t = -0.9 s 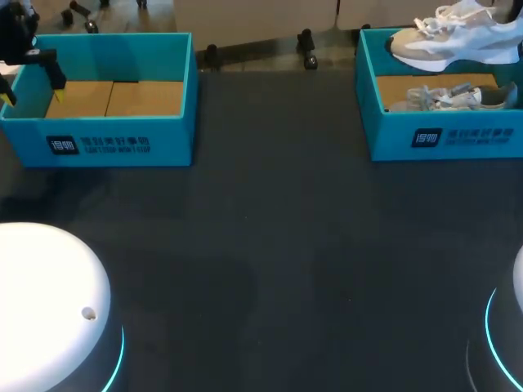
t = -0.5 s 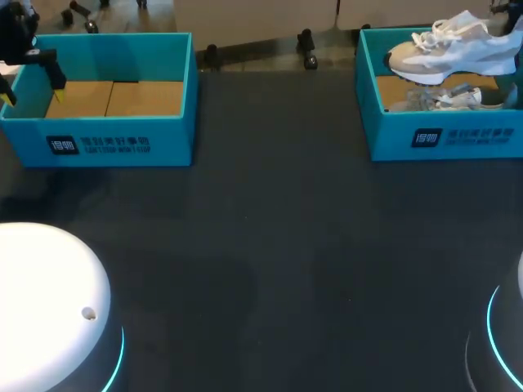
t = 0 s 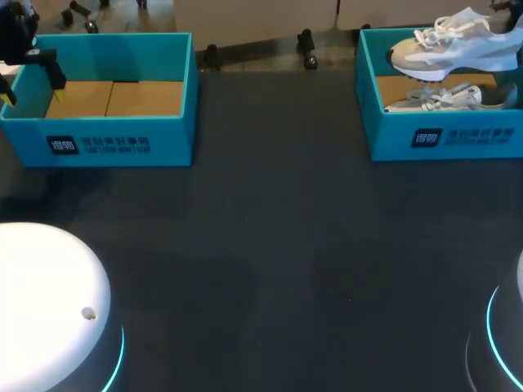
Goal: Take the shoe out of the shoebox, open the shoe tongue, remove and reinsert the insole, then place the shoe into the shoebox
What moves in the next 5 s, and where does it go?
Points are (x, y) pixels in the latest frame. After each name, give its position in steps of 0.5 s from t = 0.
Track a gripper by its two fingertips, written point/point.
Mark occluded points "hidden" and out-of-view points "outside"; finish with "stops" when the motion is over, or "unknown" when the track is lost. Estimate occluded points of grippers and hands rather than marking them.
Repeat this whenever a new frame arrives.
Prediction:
white sneaker: (459, 48) (457, 47) (456, 46) (454, 49) (454, 50) (448, 52) (445, 61) (442, 67) stops
robot's right gripper: (518, 41)/outside (517, 37)/outside (516, 35)/(521, 33) (514, 40)/(521, 39) (513, 44)/(520, 42) (506, 48)/(513, 47) (503, 58)/(510, 57) (498, 68)/(504, 67) (495, 77)/(502, 76) (501, 68)/(508, 67) (501, 68)/(507, 67)

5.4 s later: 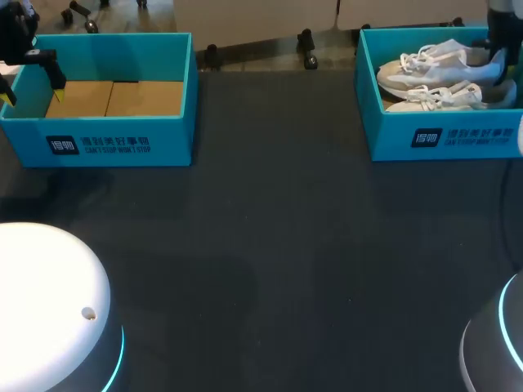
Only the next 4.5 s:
robot's right gripper: (499, 74)/(505, 74) (497, 78)/(504, 78) (501, 70)/(508, 69) (497, 80)/(504, 79) (496, 84)/(502, 83) (482, 77)/(514, 76) (485, 61)/(521, 58) (480, 47)/(519, 46) (470, 35)/(509, 33) (460, 50)/(502, 49)

